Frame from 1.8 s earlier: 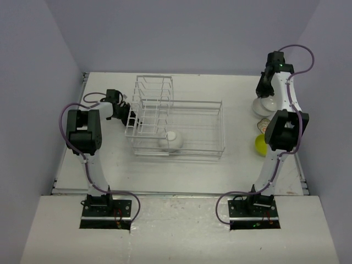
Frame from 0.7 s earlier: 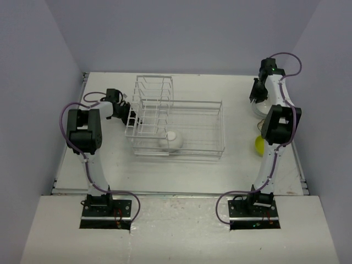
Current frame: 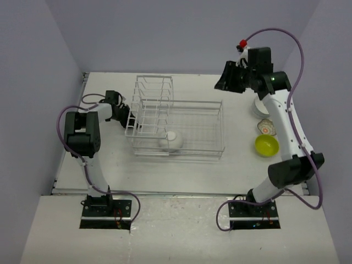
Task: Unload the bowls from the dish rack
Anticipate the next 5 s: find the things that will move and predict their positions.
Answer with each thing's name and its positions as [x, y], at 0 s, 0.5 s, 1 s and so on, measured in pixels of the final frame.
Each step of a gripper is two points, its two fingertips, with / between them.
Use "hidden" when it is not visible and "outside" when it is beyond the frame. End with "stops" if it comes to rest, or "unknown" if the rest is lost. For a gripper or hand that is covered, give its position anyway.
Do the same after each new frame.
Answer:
white bowl: [171, 141] [171, 141] [171, 141] [171, 141] [171, 141] [170, 140] [165, 140] [159, 139] [156, 138] [154, 138] [153, 137]
robot's right gripper: [217, 87]/[225, 88] [187, 122]/[198, 128] [178, 132]/[190, 138] [174, 139]/[186, 145] [172, 139]/[184, 144] [170, 137]/[182, 142] [163, 132]/[175, 136] [161, 137]/[173, 142] [158, 134]/[169, 139] [156, 134]/[167, 139] [155, 134]/[165, 139]

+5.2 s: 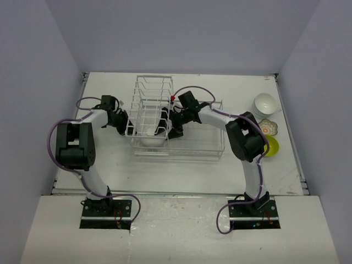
white bowl: [152, 137] [149, 137] [148, 137] [148, 137] [147, 136] [146, 135] [145, 134] [145, 133] [148, 133] [153, 133] [162, 130]
robot's right gripper: [155, 134]/[165, 139] [152, 135]/[162, 139] [152, 136]/[162, 141] [153, 136]/[160, 141] [151, 134]/[158, 138] [152, 134]/[157, 138] [148, 128]/[152, 132] [146, 124]/[147, 127] [147, 125]/[147, 126] [152, 127]/[152, 127] [159, 126]/[159, 127]

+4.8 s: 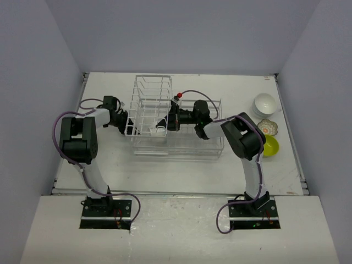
white bowl: [158, 133] [170, 124] [198, 94] [255, 89] [264, 96] [265, 102] [266, 103] [266, 103] [266, 103] [266, 103] hidden
robot's left gripper: [140, 132]/[140, 132] [140, 133]/[140, 133] [140, 133]/[140, 133] [140, 132]/[140, 132] [141, 132]/[141, 132] [141, 132]/[141, 132] [142, 131]/[142, 131] [142, 131]/[142, 131] [140, 130]/[140, 130] [123, 117]/[131, 111] [109, 101]/[124, 96]
robot's right gripper: [156, 127]/[156, 127] [167, 120]/[167, 121] [191, 93]/[192, 93] [245, 79]/[246, 79] [255, 93]/[255, 93] [255, 100]/[256, 100] [253, 96]/[260, 98] [249, 94]/[267, 98] [237, 95]/[256, 98] [223, 100]/[242, 103] [222, 112]/[240, 115]

